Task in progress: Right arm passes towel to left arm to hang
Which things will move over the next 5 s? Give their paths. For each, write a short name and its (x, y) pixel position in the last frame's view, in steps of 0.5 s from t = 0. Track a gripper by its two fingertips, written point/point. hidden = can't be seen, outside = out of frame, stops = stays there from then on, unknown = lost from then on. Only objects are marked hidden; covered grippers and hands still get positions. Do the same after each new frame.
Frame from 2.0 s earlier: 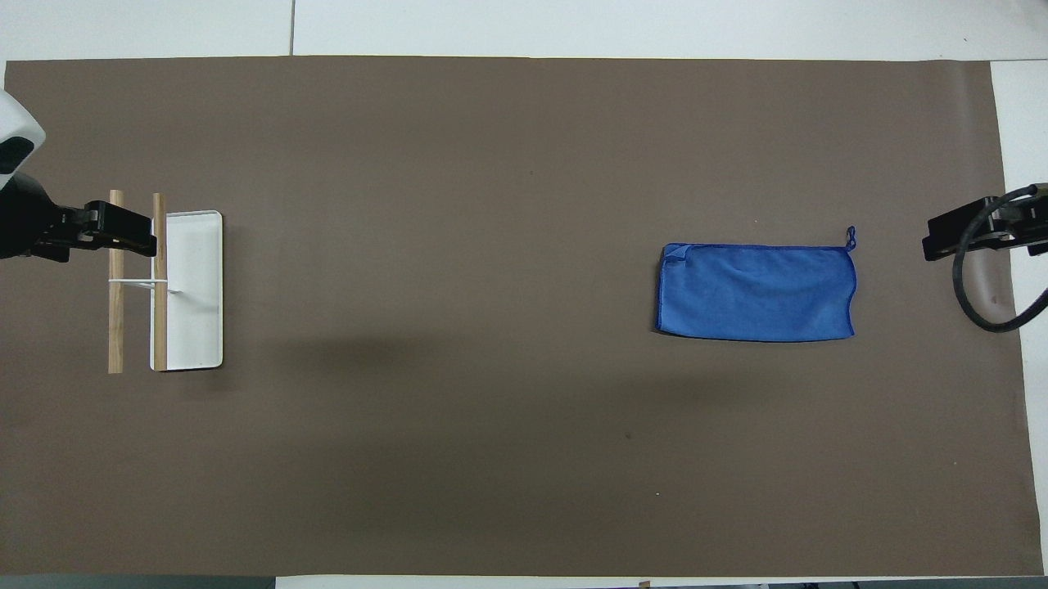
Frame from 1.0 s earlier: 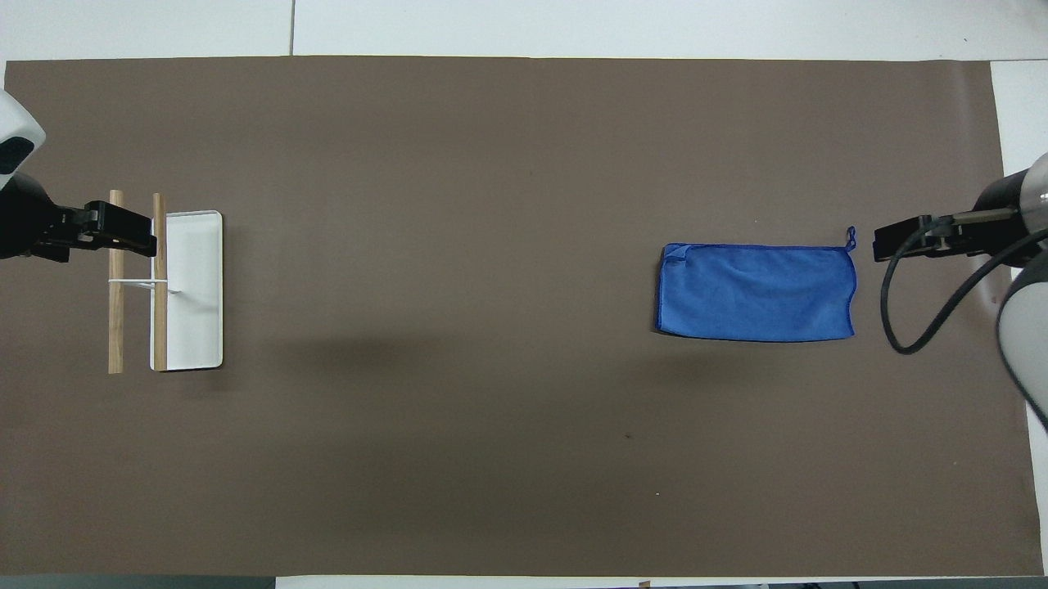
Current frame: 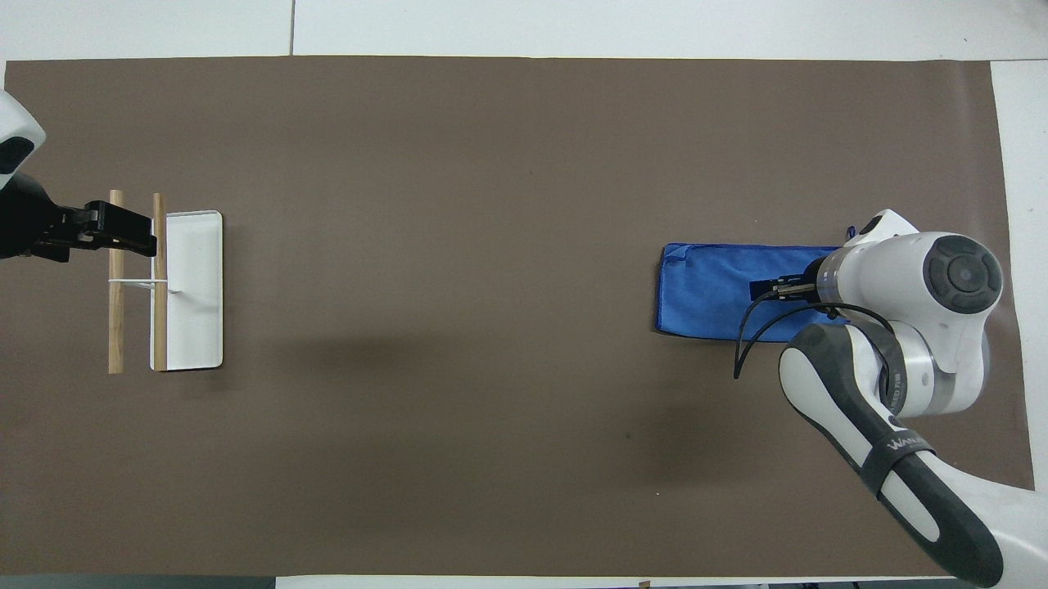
blue towel: (757, 293) (758, 293) (761, 288) (771, 275) (688, 235) (553, 203) (459, 192) (415, 207) (413, 205) (414, 205) (395, 203)
robot's left gripper: (147, 248)/(64, 255) (147, 248)/(64, 255) (147, 248)/(64, 255) (147, 248)/(64, 255) (147, 250)/(64, 257) (186, 242)/(104, 252) (319, 229)/(261, 282) (346, 193)/(341, 271) (363, 187)/(376, 254) (386, 218)/(388, 223) (355, 199)/(356, 201)
robot's right gripper: (814, 285)/(756, 291) (808, 290)/(756, 292) (782, 287)/(774, 288) (805, 264)/(803, 264) (725, 217)/(723, 216) (573, 175)/(572, 173) (477, 159)/(476, 156) (434, 179)/(433, 176) stops

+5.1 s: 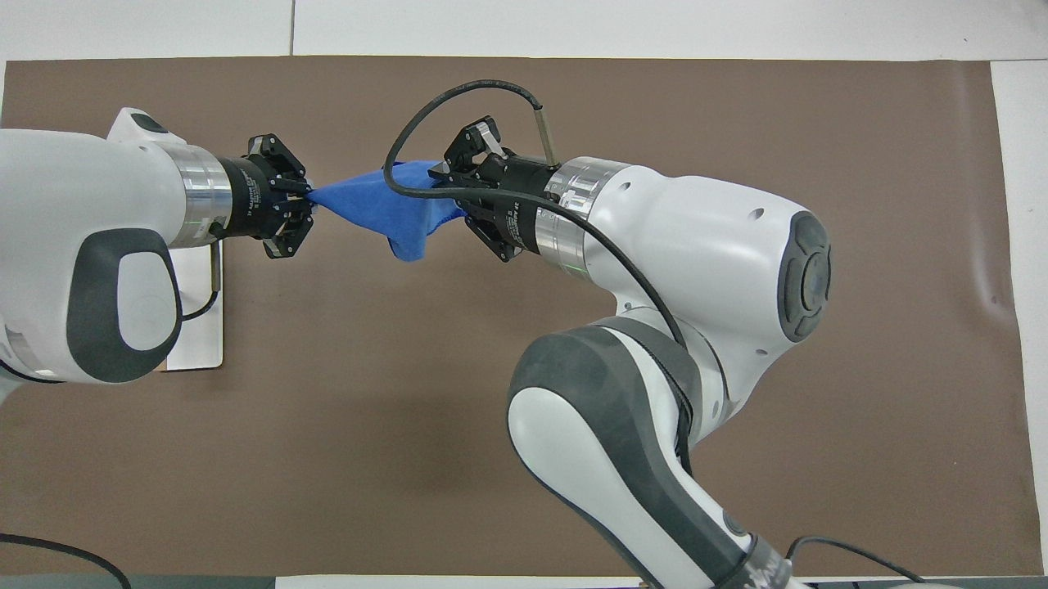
blue towel: (390, 203) (251, 212) (208, 225) (143, 233) (132, 241) (130, 250) (153, 249) stops
robot's left gripper: (331, 196)/(331, 197) (226, 186)/(226, 188) (122, 187)/(122, 189) (13, 217)/(12, 219) outside (8, 286)/(7, 288) (13, 258)/outside (81, 172)/(33, 227) (204, 196)/(134, 222) (176, 238)/(95, 248) (112, 251)/(25, 259)
robot's right gripper: (439, 181)/(435, 172) (594, 184)/(559, 133) (776, 216)/(711, 195) (933, 253)/(847, 237) (1018, 256)/(925, 249) (994, 250)/(898, 252) stops

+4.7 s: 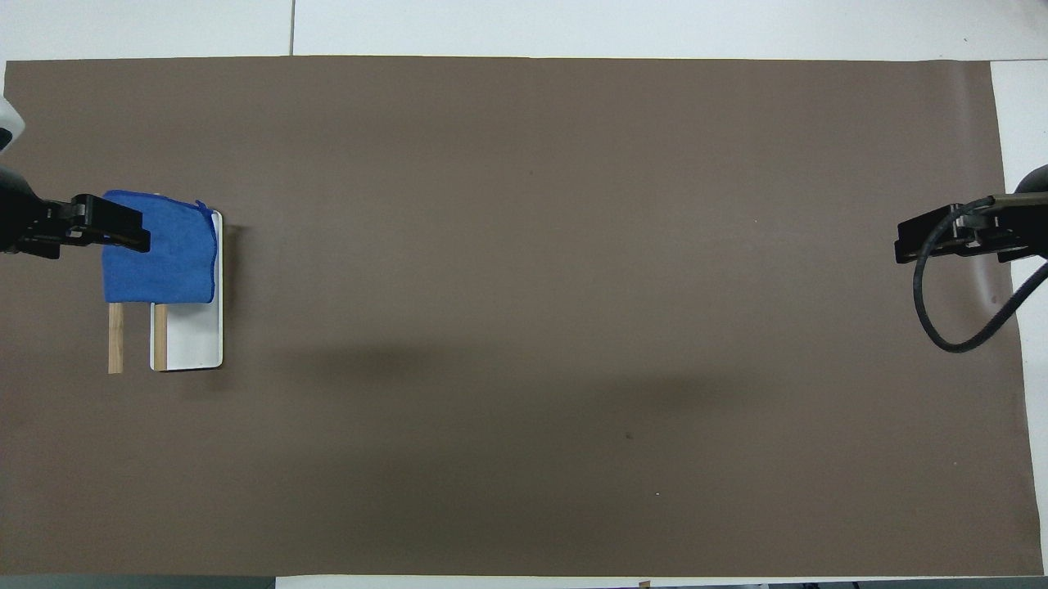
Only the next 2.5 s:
robot's left gripper: (146, 241)/(61, 250) (108, 259)/(22, 265) stops

